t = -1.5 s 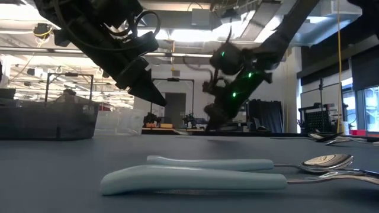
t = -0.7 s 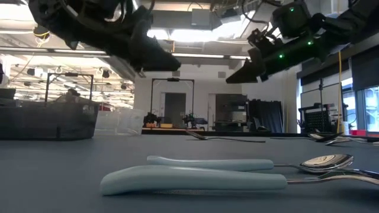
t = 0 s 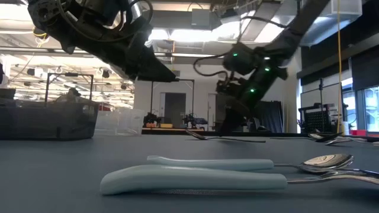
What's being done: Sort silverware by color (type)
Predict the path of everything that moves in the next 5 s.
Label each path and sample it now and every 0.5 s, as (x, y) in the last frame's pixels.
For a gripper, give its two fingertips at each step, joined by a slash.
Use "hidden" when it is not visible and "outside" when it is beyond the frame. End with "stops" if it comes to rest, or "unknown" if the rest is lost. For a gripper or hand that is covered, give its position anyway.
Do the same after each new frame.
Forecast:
silver metal spoon: (223, 138) (222, 133) (221, 128) (221, 104) (215, 78) (204, 58) (195, 64) (196, 64) (196, 64) (197, 64) (187, 59)
robot's left gripper: (172, 80)/(174, 78) (171, 82)/(173, 80) (171, 82)/(173, 80) (172, 81)/(175, 78) (179, 62)/(183, 57) (187, 46)/(190, 40) (183, 41)/(188, 36) (180, 45)/(185, 41) (183, 39)/(187, 35) (189, 34)/(194, 29) (188, 46)/(195, 44)
robot's right gripper: (219, 135)/(221, 134) (218, 142)/(219, 142) (218, 139)/(218, 139) (221, 104)/(221, 104) (207, 61)/(207, 61) (201, 54)/(201, 54) (192, 61)/(192, 61) stops

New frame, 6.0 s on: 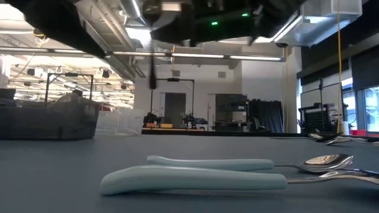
silver metal spoon: (152, 40) (107, 50) (86, 69) (81, 87) (79, 91) (78, 90) hidden hidden hidden hidden hidden
robot's left gripper: (106, 55)/(104, 54) (96, 11)/(97, 8) (93, 8)/(95, 6) (93, 9)/(95, 6) (93, 9)/(95, 7) (93, 10)/(94, 9) (94, 12)/(93, 8) (104, 27)/(103, 23) (127, 54)/(127, 52) (138, 69)/(136, 67) (137, 72)/(136, 70)
robot's right gripper: (151, 36)/(151, 36) (103, 43)/(103, 43) (84, 66)/(84, 66) (80, 54)/(87, 57) (86, 47)/(93, 50) (76, 34)/(83, 39) (121, 19)/(121, 26) (216, 21)/(212, 28) (278, 81)/(280, 80) (296, 119)/(300, 118) (297, 140)/(301, 138)

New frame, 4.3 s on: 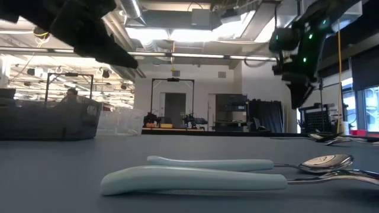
large metal spoon: (309, 138) (309, 138) (307, 138) (269, 105) (223, 71) (196, 57) (183, 49) (182, 47) (158, 54) (95, 64) (86, 50)
robot's left gripper: (137, 65)/(135, 63) (138, 73)/(136, 70) (137, 72)/(136, 70) (137, 73)/(136, 70) (153, 67)/(154, 63) (181, 61)/(183, 57) (187, 59)/(189, 55) (189, 51)/(189, 51) (162, 61)/(162, 60) (90, 74)/(90, 74) (88, 57)/(88, 57)
robot's right gripper: (294, 109)/(298, 108) (294, 133)/(298, 131) (298, 140)/(298, 140) (257, 103)/(258, 103) (210, 51)/(210, 51) (185, 49)/(185, 49) (181, 40)/(181, 40) (181, 39)/(181, 39) (225, 32)/(221, 36) (256, 58)/(252, 62) (255, 57)/(251, 62)

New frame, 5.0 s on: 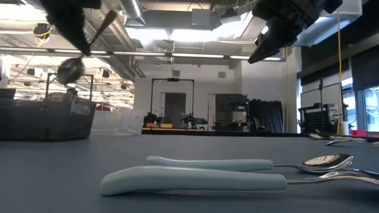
large metal spoon: (86, 50) (40, 85) (49, 101) (50, 104) (50, 104) (46, 101) (42, 98) (37, 95) (26, 97) (27, 100) (20, 95)
dark translucent plastic bin: (45, 120) (44, 119) (38, 116) (37, 115) (37, 115) (38, 115) (39, 115) (40, 115) (24, 114) (21, 114) (21, 114)
robot's left gripper: (88, 57)/(88, 57) (28, 95)/(28, 95) (29, 99)/(28, 99) (51, 92)/(49, 91) (56, 93)/(52, 91) (58, 106)/(55, 106) (56, 110)/(55, 110) (37, 98)/(37, 98) (20, 99)/(20, 99) (21, 99)/(15, 99) (53, 76)/(48, 75)
robot's right gripper: (255, 57)/(251, 62) (254, 58)/(251, 62) (261, 70)/(258, 72) (260, 71)/(258, 73) (260, 71)/(258, 73) (260, 71)/(258, 73) (258, 69)/(255, 71) (258, 69)/(255, 71) (254, 75)/(251, 77) stops

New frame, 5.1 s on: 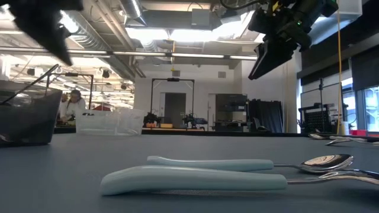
silver metal spoon: (5, 137) (5, 137) (19, 134) (19, 134) (34, 132) (50, 130) (62, 128) stops
large metal spoon: (18, 93) (18, 93) (21, 104) (25, 106) (35, 109) (44, 111) (52, 112) stops
white-handled fork: (354, 141) (354, 141) (354, 141) (354, 141) (354, 141) (354, 141) (354, 141) (354, 141) (354, 142) (341, 136) (296, 114)
dark translucent plastic bin: (21, 114) (21, 114) (24, 115) (24, 115) (32, 115) (40, 115) (46, 115) stops
robot's left gripper: (70, 65)/(67, 63) (71, 63)/(64, 57) (69, 68)/(63, 64) (29, 93)/(23, 92) (59, 99)/(58, 101) (85, 86)/(86, 87) (120, 62)/(119, 59) (122, 58)/(120, 56) (121, 59)/(118, 56) (121, 58)/(119, 55) (130, 55)/(129, 51)
robot's right gripper: (254, 77)/(251, 78) (255, 78)/(252, 79) (255, 78)/(252, 79) (255, 78)/(252, 79) (254, 78)/(251, 79) (270, 79)/(271, 80) (348, 116)/(350, 117) (360, 136)/(362, 137) (353, 143)/(356, 144) (348, 142)/(348, 142) (274, 113)/(274, 113)

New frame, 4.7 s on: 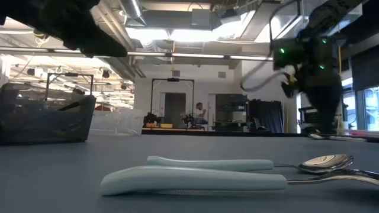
white-handled fork: (332, 132) (272, 102) (213, 72) (196, 50) (185, 46) (172, 53) (155, 65) (124, 82) (114, 98) (109, 115) (105, 128)
robot's left gripper: (126, 53)/(125, 50) (133, 58)/(133, 54) (156, 61)/(159, 56) (180, 54)/(181, 48) (193, 50)/(194, 43) (191, 53)/(191, 53) (155, 66)/(155, 66) (128, 84)/(129, 84) (117, 106)/(118, 107) (112, 110)/(113, 113) (115, 93)/(119, 97)
robot's right gripper: (328, 131)/(328, 131) (241, 96)/(241, 96) (209, 58)/(209, 58) (196, 29)/(196, 29) (183, 31)/(183, 31) (180, 35)/(180, 35) (219, 40)/(215, 44) (225, 58)/(222, 61) stops

